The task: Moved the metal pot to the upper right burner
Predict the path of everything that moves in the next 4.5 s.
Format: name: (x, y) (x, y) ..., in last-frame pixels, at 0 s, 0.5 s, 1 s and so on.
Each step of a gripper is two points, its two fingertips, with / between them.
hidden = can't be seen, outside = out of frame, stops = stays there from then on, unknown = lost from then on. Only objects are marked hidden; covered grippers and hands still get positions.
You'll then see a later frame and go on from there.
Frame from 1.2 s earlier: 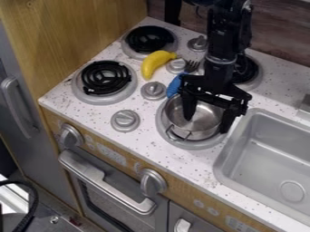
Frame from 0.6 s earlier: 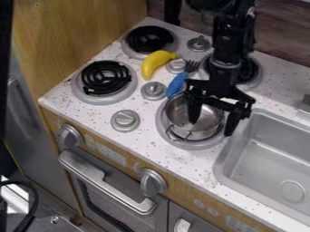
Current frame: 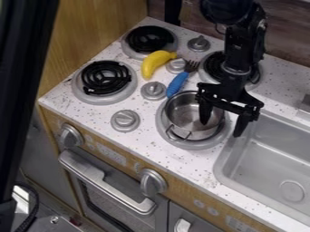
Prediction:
metal pot: (193, 115) (196, 113) (208, 101) (220, 88) (235, 80) (240, 70) (238, 63) (234, 64) (231, 67) (230, 69)
black robot gripper: (204, 124)/(236, 137) (212, 126)/(227, 136) (223, 116)/(234, 124) (235, 107)/(240, 111) (249, 97)/(253, 101) (256, 86)/(260, 90) (256, 80)/(261, 85) (246, 78)/(259, 92) (235, 77)/(256, 92) (227, 76)/(253, 90)

